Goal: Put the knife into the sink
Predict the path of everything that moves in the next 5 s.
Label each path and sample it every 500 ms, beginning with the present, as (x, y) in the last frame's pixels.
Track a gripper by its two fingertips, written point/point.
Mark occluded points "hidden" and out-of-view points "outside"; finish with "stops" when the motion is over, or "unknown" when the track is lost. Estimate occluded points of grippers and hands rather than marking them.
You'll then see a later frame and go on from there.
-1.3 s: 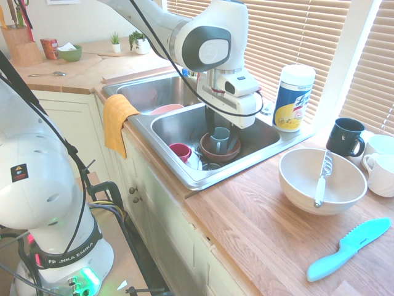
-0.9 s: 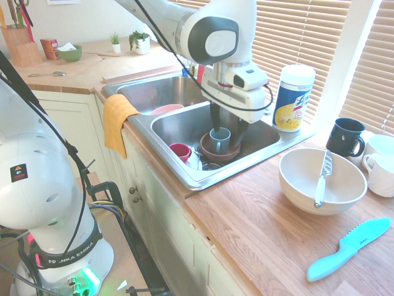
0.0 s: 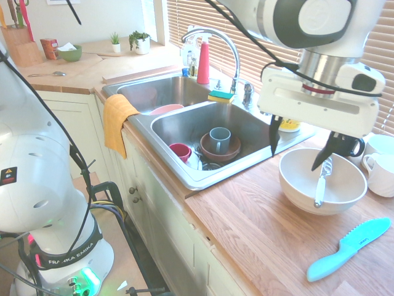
white-handled metal knife: (323, 178) (323, 178) (323, 178) (323, 178) (323, 178) (323, 159) (315, 131) (279, 132) (243, 132) (225, 144) (225, 160)
gripper: (309, 163)/(272, 151) (340, 176)/(302, 162) (341, 187)/(304, 172) (335, 190)/(309, 179) (326, 187)/(316, 182) (326, 177)/(323, 176) (304, 127)/(302, 125) (242, 115)/(241, 114) (222, 127)/(221, 126) (221, 147)/(221, 147) (221, 166)/(220, 165)

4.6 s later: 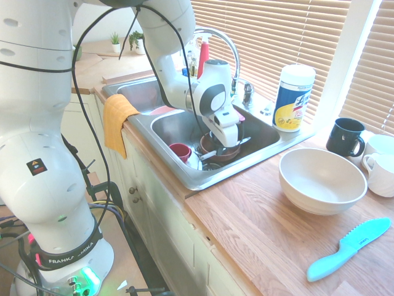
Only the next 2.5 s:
white-handled metal knife: (225, 149) (225, 162) (224, 166) hidden hidden hidden
gripper: (221, 153)/(221, 152) (221, 168)/(220, 167) (220, 171)/(219, 170) (220, 173)/(218, 170) (224, 167)/(219, 160) (229, 139)/(218, 127)

